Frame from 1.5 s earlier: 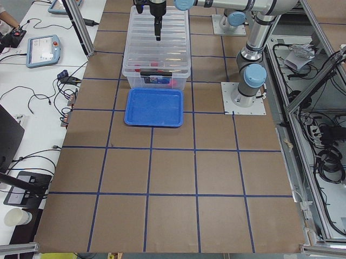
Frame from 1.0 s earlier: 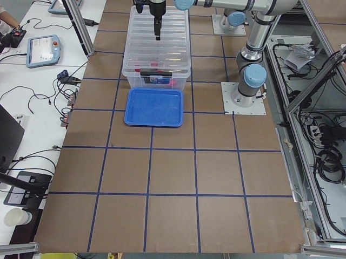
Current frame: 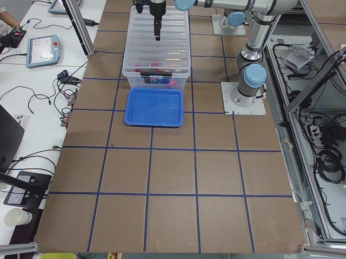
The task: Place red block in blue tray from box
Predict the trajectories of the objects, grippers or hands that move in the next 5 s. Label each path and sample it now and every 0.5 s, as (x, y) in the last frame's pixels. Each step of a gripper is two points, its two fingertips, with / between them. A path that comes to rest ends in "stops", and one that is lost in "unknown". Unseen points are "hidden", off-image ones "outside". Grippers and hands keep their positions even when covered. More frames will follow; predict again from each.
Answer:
clear plastic box lid: (157, 38) (157, 37) (157, 37) (157, 36) (158, 34) (158, 32) (158, 26) (158, 22) (159, 19) (159, 16) (159, 16)
robot's left gripper: (158, 41)/(159, 30) (158, 41)/(159, 30) (158, 41)/(159, 30) (158, 41)/(159, 30) (158, 41)/(159, 30) (158, 41)/(159, 30) (158, 41)/(159, 30) (157, 40)/(158, 29) (155, 39)/(156, 28) (151, 35)/(152, 24) (151, 41)/(152, 30)
robot's right gripper: outside (157, 4)/outside (157, 8)/(161, 2) (157, 9)/(160, 2) (157, 9)/(160, 2) (155, 6)/outside (155, 2)/outside outside outside stops

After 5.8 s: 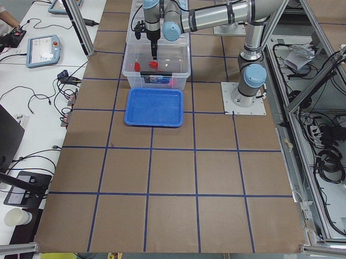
red block: (160, 74) (160, 74) (160, 74) (160, 74) (160, 74) (158, 73) (155, 70) (152, 66) (151, 64) (149, 80) (154, 95)
robot's left gripper: (155, 60)/(155, 50) (157, 67)/(159, 57) (159, 72)/(161, 62) (160, 77)/(163, 67) (161, 79)/(163, 69) (161, 79)/(162, 72) (158, 76)/(158, 72) (153, 70)/(154, 66) (151, 63)/(152, 59) (151, 87)/(152, 82) (155, 105)/(156, 100)

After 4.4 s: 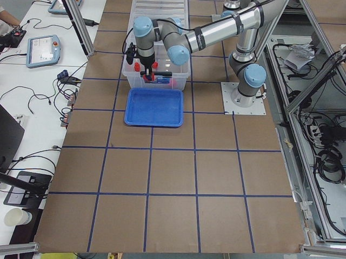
clear plastic box lid: (159, 16) (159, 16) (159, 16) (159, 16) (159, 16) (159, 16) (159, 17) (159, 19) (159, 22) (158, 26) (158, 30)
red block: (149, 77) (153, 92) (157, 106) stops
robot's left gripper: (150, 81)/(151, 76) (155, 104)/(155, 99) (157, 109)/(158, 104) (154, 109)/(156, 100) (151, 96)/(154, 83) (151, 74)/(155, 63) (155, 52)/(159, 42) (159, 46)/(162, 36) stops
robot's right gripper: outside outside outside outside outside outside outside outside outside (161, 1)/outside (160, 4)/outside

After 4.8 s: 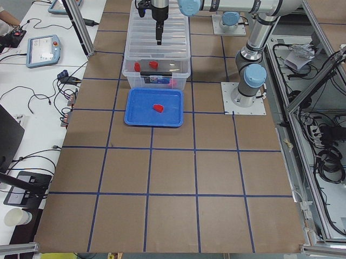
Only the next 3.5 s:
clear plastic box lid: (158, 29) (158, 32) (157, 35) (157, 37) stops
robot's right gripper: (160, 3)/outside (160, 5)/outside (160, 7)/(162, 0) (159, 9)/(161, 2) (156, 1)/outside outside outside outside

